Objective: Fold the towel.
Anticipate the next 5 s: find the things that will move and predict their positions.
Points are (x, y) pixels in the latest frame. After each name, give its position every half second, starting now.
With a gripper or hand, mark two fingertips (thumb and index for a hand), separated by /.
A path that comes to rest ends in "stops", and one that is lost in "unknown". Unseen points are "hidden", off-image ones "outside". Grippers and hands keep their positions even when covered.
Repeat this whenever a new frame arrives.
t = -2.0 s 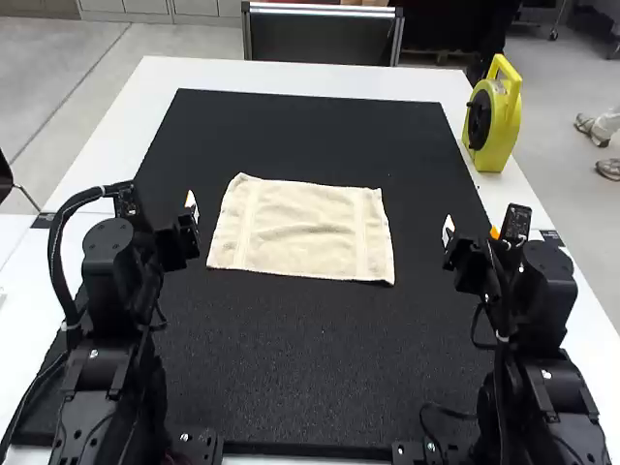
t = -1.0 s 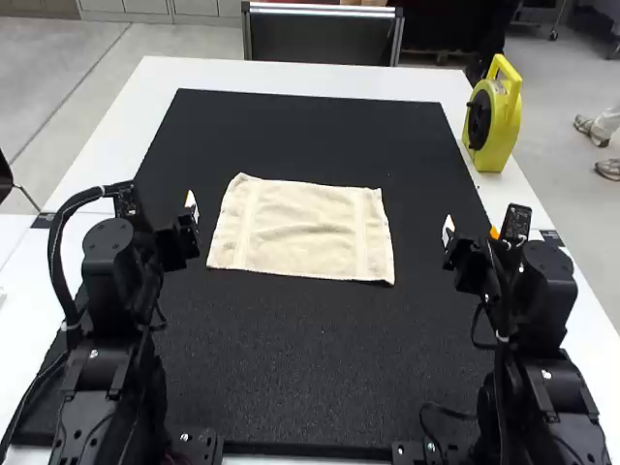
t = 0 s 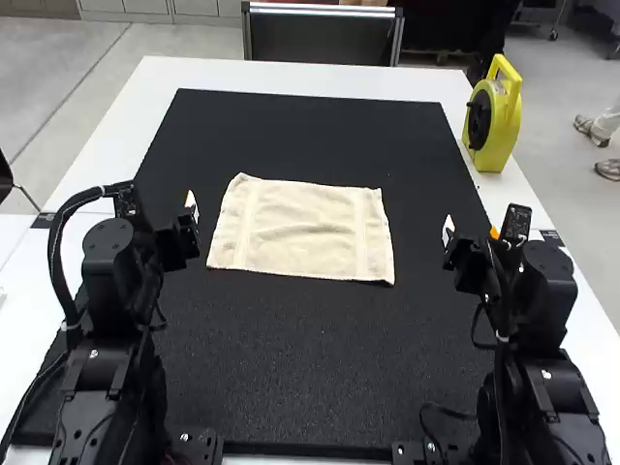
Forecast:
robot's left gripper: (144, 208)/(189, 194) (144, 208)/(189, 194) (144, 208)/(189, 194) (138, 191)/(189, 189) (133, 166)/(186, 168) (121, 135)/(177, 137) (110, 26)/(167, 25) (140, 99)/(183, 95) (158, 129)/(200, 127) (139, 152)/(184, 146) (153, 155)/(195, 156)
robot's right gripper: (452, 216)/(497, 221) (452, 216)/(497, 221) (452, 216)/(497, 221) (451, 213)/(497, 216) (451, 199)/(502, 186) (498, 150)/(560, 147) (509, 61)/(555, 78) (474, 123)/(510, 145) (464, 162)/(501, 177) (442, 184)/(479, 192) (418, 193)/(452, 198)

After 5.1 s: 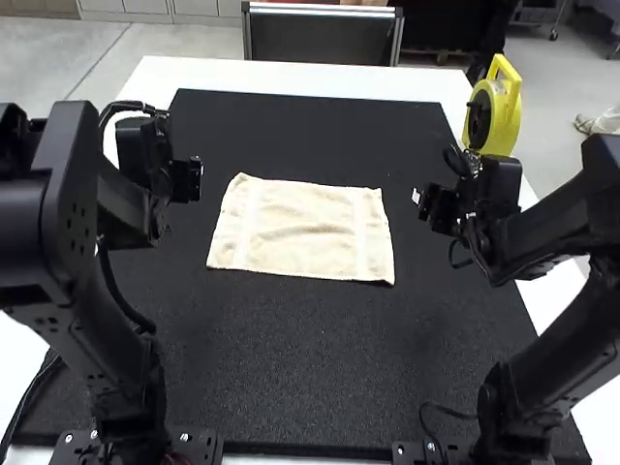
human hand: outside outside outside outside outside outside (593, 128)/(606, 141) (439, 31)/(450, 39) (371, 14)/(376, 22) outside outside
robot's left gripper: (155, 156)/(196, 158) (177, 162)/(213, 167) (196, 174)/(229, 178) (198, 174)/(230, 177) (200, 165)/(231, 169) (207, 166)/(236, 168) (205, 169)/(233, 170) (206, 169)/(234, 170) (211, 166)/(237, 167) (216, 172)/(241, 171) (219, 174)/(240, 173)
robot's right gripper: (418, 187)/(451, 191) (409, 194)/(440, 198) (391, 185)/(419, 187) (380, 189)/(406, 191) (378, 186)/(403, 188) (375, 172)/(399, 174) (371, 171)/(394, 175) (369, 175)/(390, 179) (365, 177)/(384, 181) stops

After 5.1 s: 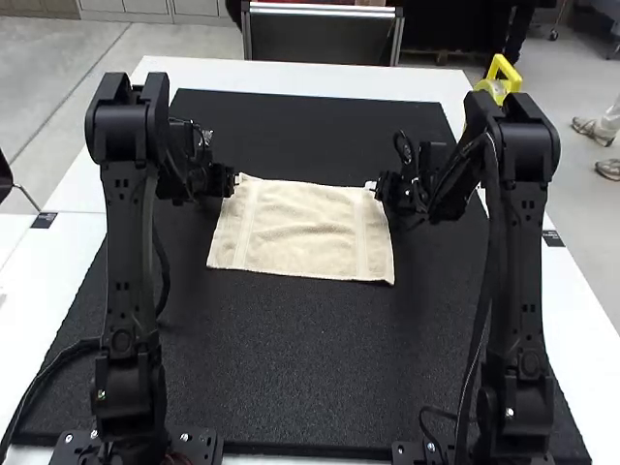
human hand: outside outside (119, 7)/(127, 8) outside outside (103, 29)/(112, 47) (93, 27)/(102, 39) (41, 28)/(55, 42) (27, 25)/(43, 39) stops
robot's left gripper: (219, 174)/(240, 173) (228, 175)/(239, 174) (233, 176)/(237, 176) (236, 176)/(236, 176) (237, 178)/(237, 178) (239, 183)/(239, 183) (237, 174)/(237, 174) (237, 170)/(237, 170) (228, 170)/(228, 170) (226, 173)/(226, 173) (223, 175)/(223, 175)
robot's right gripper: (369, 180)/(383, 185) (373, 184)/(380, 186) (376, 186)/(379, 188) (377, 187)/(377, 187) (378, 184)/(378, 184) (382, 187)/(382, 187) (383, 179)/(383, 179) (384, 161)/(384, 161) (383, 177)/(383, 177) (386, 159)/(386, 159) (387, 164)/(387, 164)

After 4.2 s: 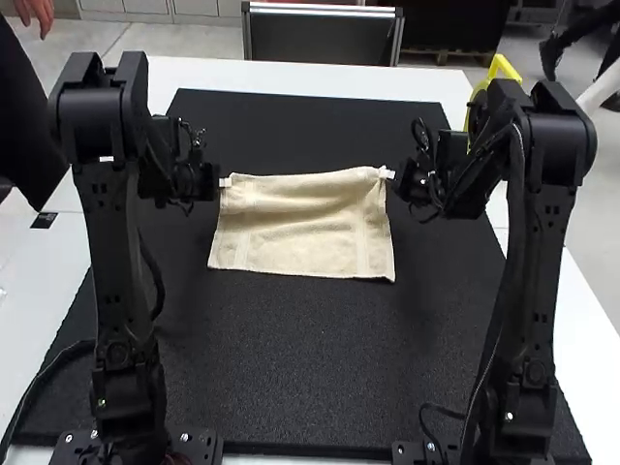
cream towel: (305, 224) (304, 223) (304, 221) (303, 222) (304, 224) (302, 225) (303, 228) (304, 231) (304, 235) (304, 238) (303, 244)
human hand: (27, 24)/(43, 39) (25, 25)/(41, 40) (23, 27)/(39, 40) (22, 28)/(39, 41) (19, 22)/(31, 33) (23, 28)/(38, 25) (16, 16)/(25, 34) (8, 21)/(15, 32) outside outside outside
robot's left gripper: (228, 178)/(228, 178) (225, 167)/(225, 167) (223, 177)/(223, 177) (222, 169)/(222, 169) (223, 182)/(223, 182) (220, 176)/(220, 176) (220, 185)/(220, 185) (220, 190)/(220, 190) (221, 198)/(221, 198) (221, 202)/(221, 202) (215, 200)/(223, 200)
robot's right gripper: (385, 167)/(385, 167) (386, 167)/(386, 167) (388, 161)/(388, 161) (390, 160)/(390, 160) (395, 169)/(395, 169) (395, 178)/(395, 178) (397, 182)/(397, 182) (401, 186)/(401, 186) (402, 203)/(402, 203) (403, 205)/(403, 205) (401, 201)/(410, 207)

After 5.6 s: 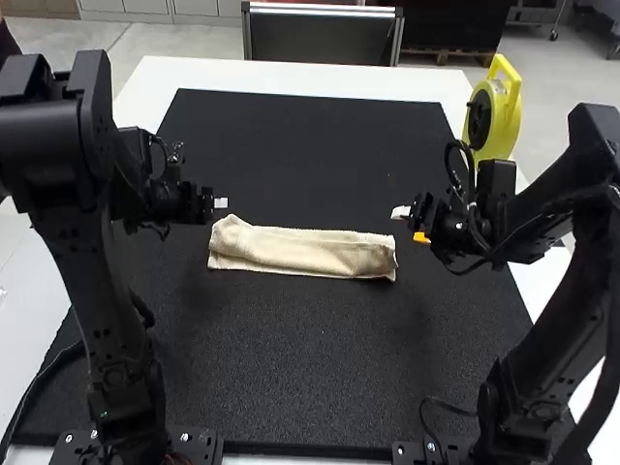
robot's left gripper: (198, 200)/(224, 197) (197, 200)/(224, 197) (197, 199)/(224, 196) (197, 196)/(224, 194) (197, 193)/(224, 191) (197, 194)/(224, 191) (197, 193)/(224, 190) (197, 194)/(224, 190) (197, 194)/(224, 190) (196, 193)/(223, 189) (195, 188)/(222, 185)
robot's right gripper: (397, 210)/(420, 224) (398, 210)/(422, 223) (406, 213)/(415, 217) (407, 209)/(407, 209) (397, 229)/(397, 229) (390, 244)/(390, 244) (389, 246)/(389, 246) (387, 246)/(387, 246) (386, 240)/(386, 240) (390, 235)/(394, 238) (391, 222)/(407, 235)

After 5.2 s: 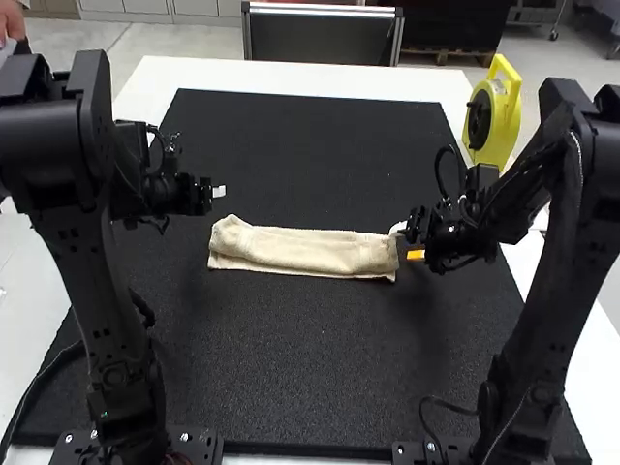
robot's right gripper: (394, 229)/(412, 244) (404, 221)/(425, 238) (403, 222)/(423, 240) (400, 239)/(420, 254) (388, 244)/(408, 255) (386, 249)/(406, 260) (379, 243)/(399, 252) (378, 241)/(396, 250) (383, 246)/(390, 250) (388, 245)/(388, 245) (389, 239)/(389, 239)

